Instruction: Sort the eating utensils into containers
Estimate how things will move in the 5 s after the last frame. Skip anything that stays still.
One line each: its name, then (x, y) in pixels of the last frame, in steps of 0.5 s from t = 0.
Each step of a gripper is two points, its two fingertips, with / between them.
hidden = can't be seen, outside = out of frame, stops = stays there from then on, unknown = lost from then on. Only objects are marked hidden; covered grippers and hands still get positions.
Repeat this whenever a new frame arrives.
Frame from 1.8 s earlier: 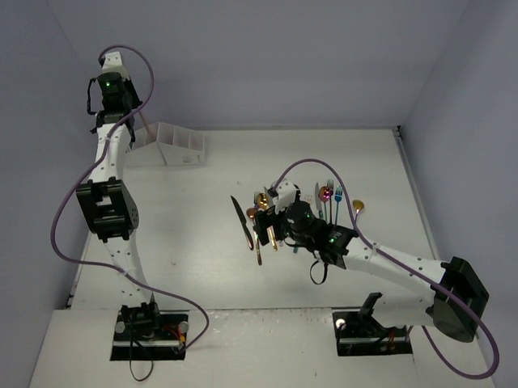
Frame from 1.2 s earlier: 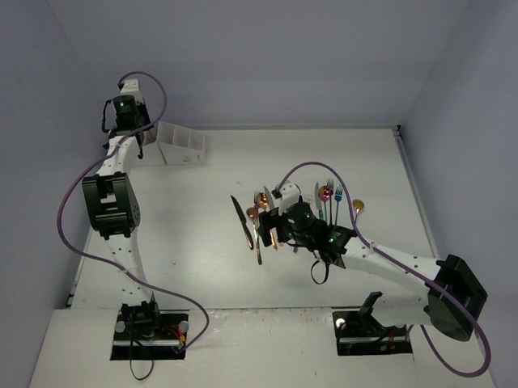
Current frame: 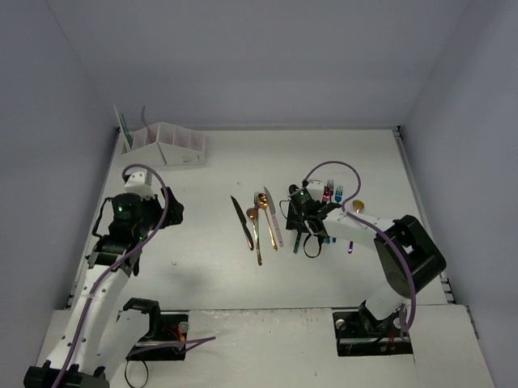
green-handled silver fork: (302, 224) (298, 222) (294, 218) (291, 214) (276, 209) (256, 200) (241, 194) (245, 199) (219, 176) (192, 154) (153, 115)
robot's left gripper: (154, 209)/(179, 204) (157, 213)/(181, 209) (157, 213)/(181, 209) (157, 213)/(181, 209) (159, 213)/(183, 210) (170, 213)/(192, 209) (212, 194)/(232, 191) (230, 184)/(241, 182) (245, 182)/(246, 181) (195, 144)/(197, 144) (135, 89)/(136, 88)
robot's right gripper: (293, 223)/(310, 226) (296, 221)/(299, 221) (291, 214)/(294, 215) (288, 214)/(291, 215) (274, 209)/(277, 209) (245, 202)/(248, 201) (239, 195)/(242, 193) (242, 200)/(245, 198) (245, 199)/(248, 197) (260, 195)/(281, 185) (272, 196)/(295, 186)

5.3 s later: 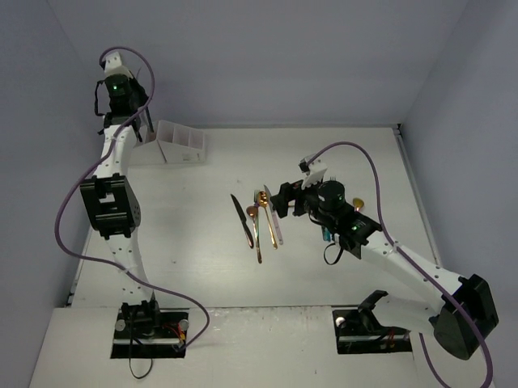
green-handled silver fork: (145, 100) (151, 128) stops
dark purple fork: (333, 205) (333, 205) (333, 205) (333, 205) (332, 204) (330, 204) (329, 196) (300, 183) (270, 202) (255, 193) (210, 154)
robot's left gripper: (141, 92)/(142, 91) (148, 117)/(150, 116) (134, 116)/(152, 109) (128, 141)/(152, 132) (168, 209)/(192, 206) (167, 208)/(191, 204) (171, 208)/(195, 206) (215, 186)/(237, 189) (246, 176)/(267, 181) (258, 172)/(260, 173) (194, 128)/(196, 128)
robot's right gripper: (272, 198)/(294, 189) (273, 200)/(296, 191) (283, 204)/(306, 199) (318, 206)/(339, 210) (335, 208)/(341, 210) (332, 202)/(336, 203) (333, 199)/(334, 199) (290, 175)/(292, 174) (263, 197)/(264, 196) (255, 202)/(267, 193) (260, 201)/(284, 189)

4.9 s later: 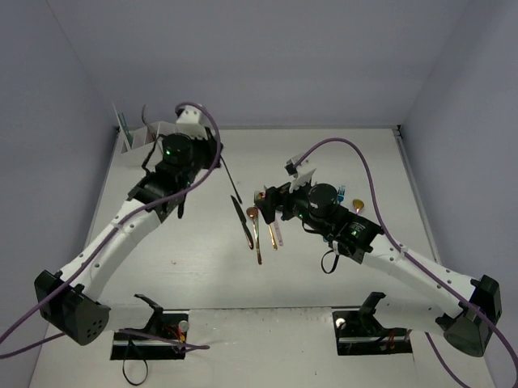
dark purple fork: (224, 166) (153, 107) (143, 108) hidden hidden (155, 129) (155, 129) (155, 129) (155, 129) (155, 129) hidden
blue fork: (337, 213) (337, 213) (337, 213) (337, 213) (337, 213) (337, 213) (337, 213) (339, 212) (320, 196) (285, 205) (252, 198)
robot's left gripper: (218, 144)/(220, 144) (137, 85)/(140, 85) (136, 93)/(138, 92) (145, 109)/(149, 109) (142, 121)/(157, 121) (157, 156)/(184, 155) (163, 214)/(189, 214) (166, 216)/(192, 217) (188, 206)/(212, 207) (231, 186)/(254, 192) (252, 182)/(259, 184)
robot's right gripper: (256, 201)/(280, 187) (268, 200)/(294, 191) (275, 203)/(299, 196) (277, 205)/(301, 199) (292, 206)/(318, 204) (336, 201)/(356, 207) (339, 203)/(346, 205) (340, 204)/(342, 204) (333, 174)/(335, 174) (273, 195)/(275, 194) (261, 202)/(263, 200)

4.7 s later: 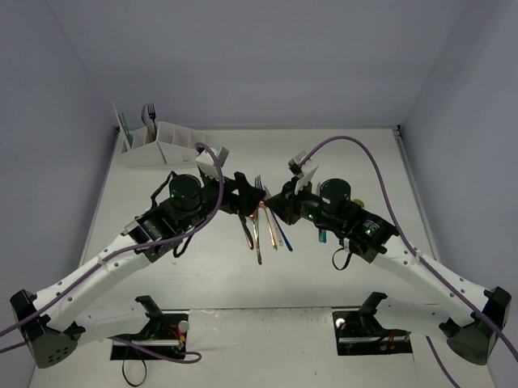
blue fork: (273, 213) (237, 187) (202, 161) (150, 126) (135, 108) (143, 119) hidden hidden (147, 130) stops
robot's left gripper: (239, 183)/(263, 190) (258, 183)/(260, 183) (225, 160)/(227, 161) (125, 106)/(127, 106) (117, 87)/(118, 87) (133, 102)/(138, 102) (139, 115)/(160, 114) (144, 168)/(170, 164) (150, 218)/(175, 215) stops
robot's right gripper: (266, 200)/(267, 199) (261, 202)/(262, 200) (254, 208)/(274, 193) (262, 213)/(283, 200) (272, 215)/(292, 205) (271, 218)/(291, 209) (280, 218)/(296, 213) (268, 217)/(278, 215) (261, 222)/(266, 221) (257, 221)/(263, 220) (254, 218)/(262, 218)

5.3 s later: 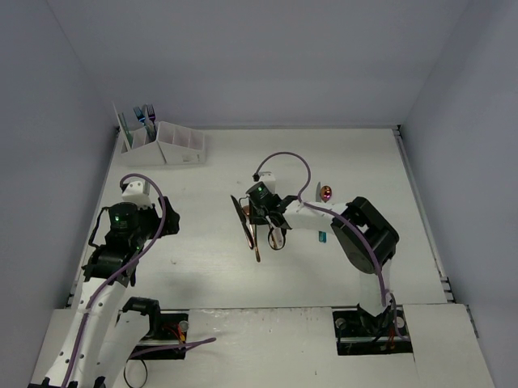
iridescent green fork: (256, 219) (260, 218) (250, 207) (230, 213) (206, 197) (170, 157) (134, 116) (140, 120) (146, 129) stops
robot's left gripper: (151, 219)/(175, 215) (151, 219)/(175, 215) (159, 213)/(182, 210) (182, 190)/(200, 188) (214, 190)/(217, 190) (201, 169)/(202, 169) (124, 99)/(126, 99) (121, 90)/(122, 90) (137, 110)/(144, 109) (126, 105)/(154, 102) (162, 172)/(191, 167)
robot's right gripper: (253, 218)/(261, 217) (259, 215)/(261, 215) (252, 206)/(253, 205) (222, 211)/(224, 210) (221, 217)/(222, 216) (221, 219)/(240, 201) (251, 213)/(272, 200) (249, 225)/(268, 212) (255, 223)/(275, 214) (269, 228)/(282, 225) (273, 231)/(285, 229)

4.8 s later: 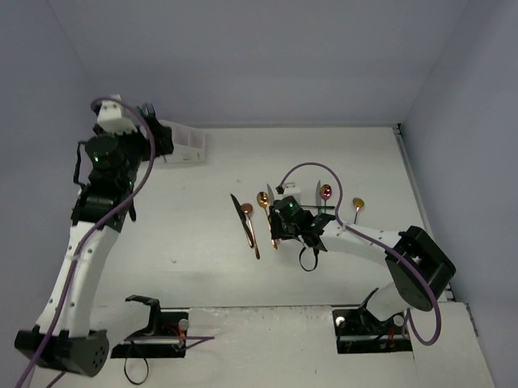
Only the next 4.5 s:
copper spoon: (252, 231) (252, 231) (252, 231) (252, 231) (247, 221) (211, 161) (159, 108) (170, 123) (174, 130) (174, 130)
robot's left gripper: (140, 134)/(171, 129) (216, 213)/(243, 213) (246, 217)/(257, 216) (248, 222)/(253, 222) (248, 213)/(250, 213) (196, 144)/(198, 144) (156, 98)/(158, 98) (168, 109)/(170, 109) (160, 123)/(174, 123) (200, 133)/(229, 130)
robot's right gripper: (272, 231)/(284, 229) (288, 226)/(301, 225) (304, 227)/(318, 228) (307, 229)/(321, 230) (307, 228)/(323, 230) (300, 222)/(329, 222) (303, 215)/(333, 213) stops

